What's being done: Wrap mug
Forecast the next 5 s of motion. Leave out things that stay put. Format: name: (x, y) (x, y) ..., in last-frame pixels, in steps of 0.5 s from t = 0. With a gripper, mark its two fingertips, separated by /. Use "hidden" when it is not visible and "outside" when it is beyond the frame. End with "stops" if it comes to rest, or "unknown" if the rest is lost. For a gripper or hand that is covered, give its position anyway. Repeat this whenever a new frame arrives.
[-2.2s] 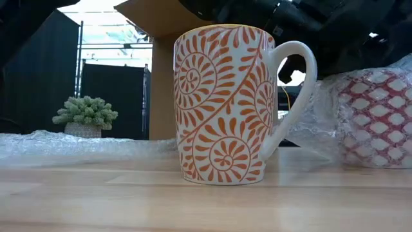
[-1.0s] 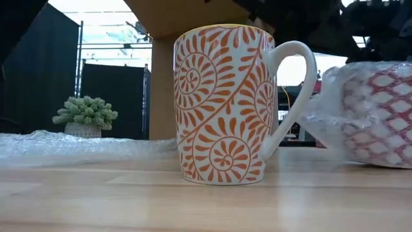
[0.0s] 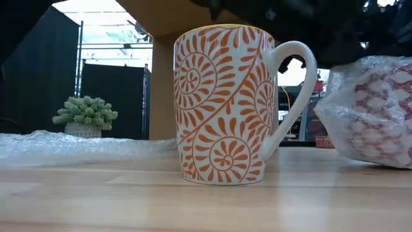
left gripper: (373, 70)/(367, 71) (374, 77)/(368, 78) (375, 79)/(368, 80) stops
right gripper: (364, 64)/(378, 66) (361, 67)/(377, 69) (364, 58)/(374, 51) (375, 42)/(400, 55) (356, 62)/(390, 67) (352, 69)/(373, 71) (359, 71)/(373, 72) (354, 72)/(368, 73) (370, 69)/(390, 70) (366, 40)/(406, 67) (369, 46)/(409, 63)

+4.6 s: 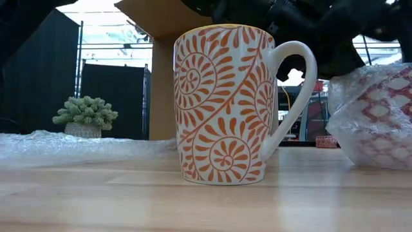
red lattice-patterned mug: (394, 117) (394, 117) (394, 117) (395, 117) (397, 117) (397, 117) (398, 117) (399, 117) (408, 93) hidden hidden
bubble wrap sheet: (382, 116) (383, 116) (383, 116) (384, 116) (385, 116) (386, 116) (387, 115) (388, 115) (400, 91) hidden hidden
left gripper: (375, 81)/(368, 82) (375, 81)/(368, 82) (375, 81)/(368, 82) (375, 81)/(368, 82) (376, 81)/(370, 82) (377, 80)/(370, 81) (377, 79)/(371, 81) (377, 79)/(371, 81) (386, 25)/(379, 31) outside outside
right gripper: (364, 34)/(408, 66) (370, 49)/(410, 63) (377, 64)/(411, 59) (364, 70)/(400, 70) (375, 70)/(398, 70) (378, 64)/(406, 50) (364, 63)/(399, 59) (361, 70)/(393, 72) outside outside outside

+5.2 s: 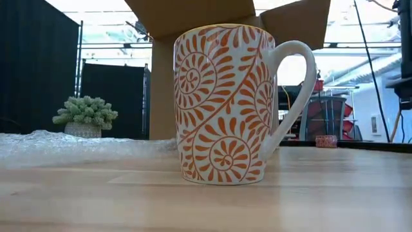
bubble wrap sheet: (77, 150) (77, 150) (77, 150) (77, 150) (77, 150) (77, 150) (77, 150) (77, 150) (77, 147) (76, 119) (73, 75)
open cardboard box: (216, 73) (224, 73) (232, 73) (234, 74) stops
left gripper: outside outside outside outside outside outside (81, 71)/(68, 39) (83, 96)/(64, 75) (82, 144)/(68, 134) outside outside
right gripper: outside outside (265, 30)/(272, 34) (267, 31)/(274, 35) outside outside outside outside (306, 65)/(317, 49) (310, 80)/(330, 74) (321, 91)/(353, 77)

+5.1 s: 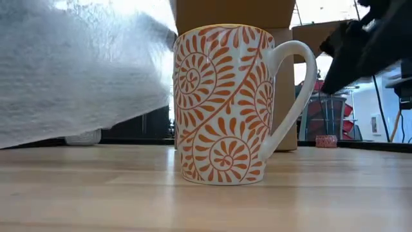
orange fern-patterned mug: (230, 103) (247, 106) (264, 109) (281, 112) (316, 116) (350, 120) (371, 122) stops
bubble wrap sheet: (72, 66) (73, 66) (74, 66) (75, 66) (76, 66) (77, 66) (80, 64) (89, 60) (94, 58) (101, 55) (114, 53)
right gripper: (324, 93)/(357, 77) (322, 98)/(343, 84) (320, 104)/(329, 90) (317, 109)/(315, 97) outside outside outside outside (272, 18)/(312, 28) (253, 14)/(283, 27) (258, 20)/(280, 35)

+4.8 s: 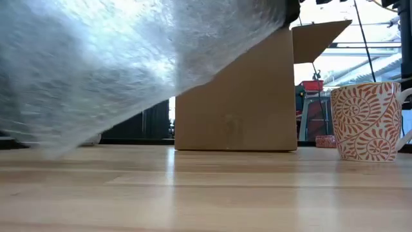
bubble wrap sheet: (113, 52) (116, 56) (120, 61) (124, 66) (127, 67) (143, 63) (195, 73) (216, 126) (214, 164) (212, 169) (207, 169)
left gripper: outside outside outside outside outside outside outside (109, 19)/(66, 2) (112, 74)/(88, 65) (106, 122)/(101, 118) (93, 139)/(97, 138)
right gripper: (257, 13)/(278, 27) (258, 32)/(282, 48) (258, 51)/(286, 68) (259, 70)/(290, 89) (242, 54)/(258, 70) (256, 54)/(273, 96) (293, 35)/(302, 66) (324, 73)/(331, 79) (325, 110)/(332, 114) outside outside

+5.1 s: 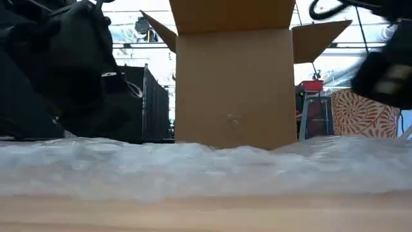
orange fern-patterned mug: (371, 122) (371, 122) (371, 122) hidden hidden (371, 122) (373, 122) (368, 104) (358, 75) (330, 40) (284, 52)
bubble wrap sheet: (206, 169) (206, 169) (224, 160) (231, 156) (235, 155) (219, 172) (215, 175) (212, 175) (212, 171) (216, 164) (216, 164)
left gripper: (90, 143)/(97, 142) (93, 143)/(100, 142) (99, 143)/(105, 142) (100, 143)/(106, 142) (100, 143)/(106, 142) (100, 143)/(106, 142) (131, 131)/(131, 129) (175, 130)/(170, 129) (214, 142)/(207, 142) (249, 105)/(245, 103) (192, 35)/(188, 34)
right gripper: outside (341, 142)/(396, 142) outside outside outside (388, 90)/(402, 87) (386, 109)/(395, 102) (381, 100)/(385, 91) (373, 64)/(377, 55) (351, 21)/(350, 12) (295, 37)/(297, 27)

